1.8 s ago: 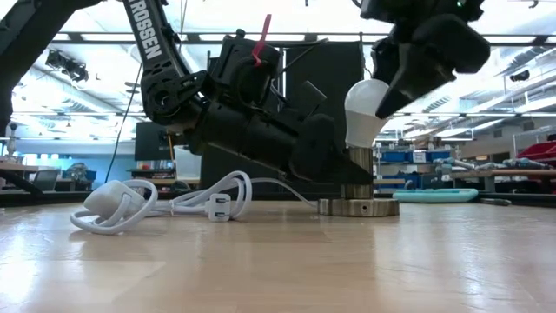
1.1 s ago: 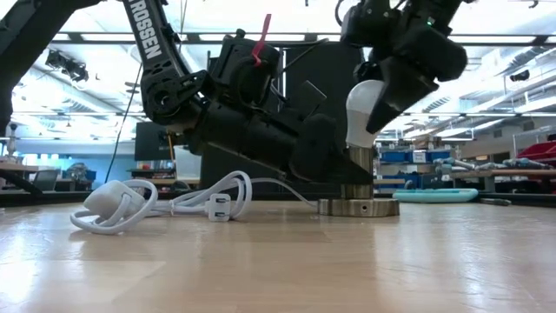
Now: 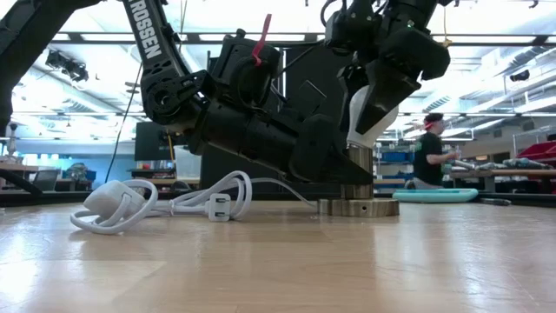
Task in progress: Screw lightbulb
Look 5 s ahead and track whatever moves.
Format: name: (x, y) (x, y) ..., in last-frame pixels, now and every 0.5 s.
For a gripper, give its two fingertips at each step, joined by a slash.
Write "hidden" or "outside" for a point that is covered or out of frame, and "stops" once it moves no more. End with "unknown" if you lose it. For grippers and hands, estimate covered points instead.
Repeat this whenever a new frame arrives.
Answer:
white lightbulb: (371, 116) (371, 116) (371, 116) (371, 117) (370, 117) (370, 117) (368, 117) (361, 114) (362, 108) (354, 110) (356, 113)
robot's right gripper: (359, 131)/(343, 131) (337, 112)/(325, 115) (387, 58)/(370, 73) (423, 99)/(413, 109) (392, 129)/(390, 143) (359, 134)/(360, 147) (355, 130)/(357, 142) (345, 126)/(346, 134) (344, 139)/(342, 146) (348, 127)/(344, 136) (350, 135)/(346, 143)

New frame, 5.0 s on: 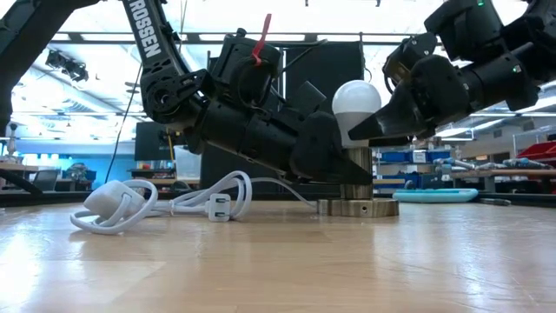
white lightbulb: (356, 113) (355, 116) (350, 119) (346, 120) (353, 116) (357, 114) (358, 112) (357, 111) (361, 109) (356, 112) (355, 114)
robot's left gripper: (356, 184)/(367, 183) (356, 184)/(367, 183) (345, 183)/(359, 182) (342, 184)/(356, 183) (354, 185)/(366, 184) (361, 185)/(370, 183) stops
robot's right gripper: (350, 135)/(346, 143) (348, 135)/(347, 145) (345, 135)/(350, 142) (349, 144)/(356, 149) (386, 133)/(377, 136) (394, 122)/(376, 124) (380, 138)/(370, 145) (366, 136)/(358, 145) (376, 133)/(367, 143) (400, 131)/(385, 144) (372, 132)/(371, 139)

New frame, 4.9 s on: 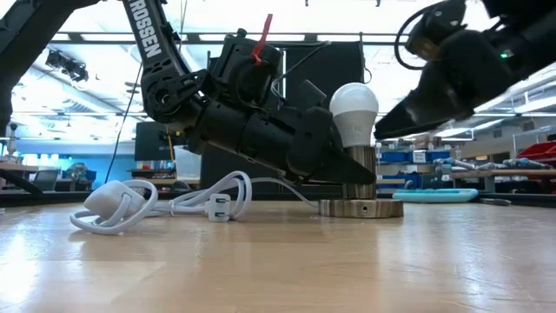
robot's right gripper: (377, 129)/(375, 136) (360, 120)/(358, 131) (384, 113)/(375, 130) (370, 131)/(372, 139) (366, 121)/(364, 134) (393, 114)/(386, 132) (362, 121)/(363, 134) (392, 95)/(382, 124) (371, 128)/(374, 139) (370, 117)/(369, 133) (397, 102)/(391, 126)

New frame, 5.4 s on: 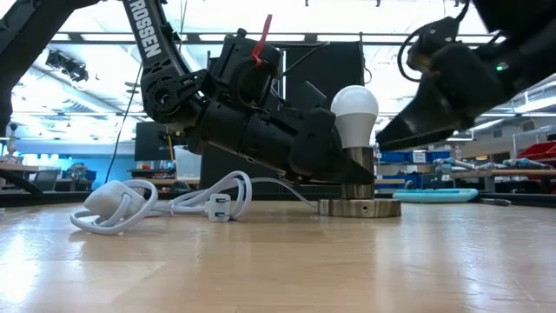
robot's right gripper: (377, 139)/(379, 148) (372, 121)/(370, 137) (412, 125)/(405, 140) (382, 145)/(384, 156) (395, 117)/(390, 141) (391, 129)/(389, 145) (348, 141)/(351, 150) (345, 132)/(347, 143) (357, 133)/(357, 145) (401, 109)/(385, 137) (367, 149)/(371, 156)

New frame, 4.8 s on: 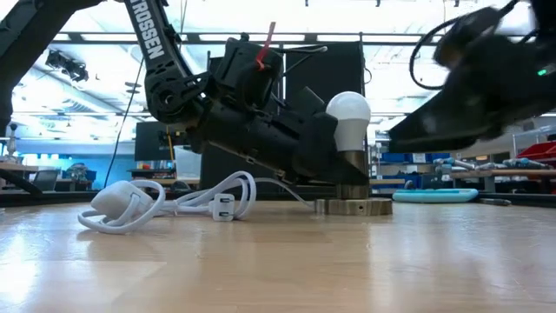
robot's right gripper: (388, 137)/(388, 149) (356, 151)/(359, 157) (361, 161)/(364, 167) (349, 133)/(349, 144) (363, 134)/(359, 147) (397, 120)/(390, 134) (359, 133)/(359, 142) (368, 138)/(361, 150) (422, 100)/(403, 123) (396, 150)/(392, 160) (383, 149)/(370, 160)

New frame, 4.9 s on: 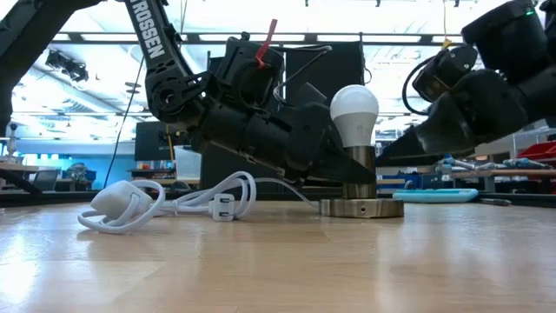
robot's right gripper: (384, 153)/(373, 163) (385, 148)/(369, 159) (363, 124)/(351, 139) (359, 119)/(346, 137) (383, 118)/(367, 137) (390, 120)/(378, 136) (364, 133)/(356, 146) (355, 128)/(345, 145) (355, 122)/(339, 141) (376, 114)/(358, 139) (405, 107)/(385, 131)

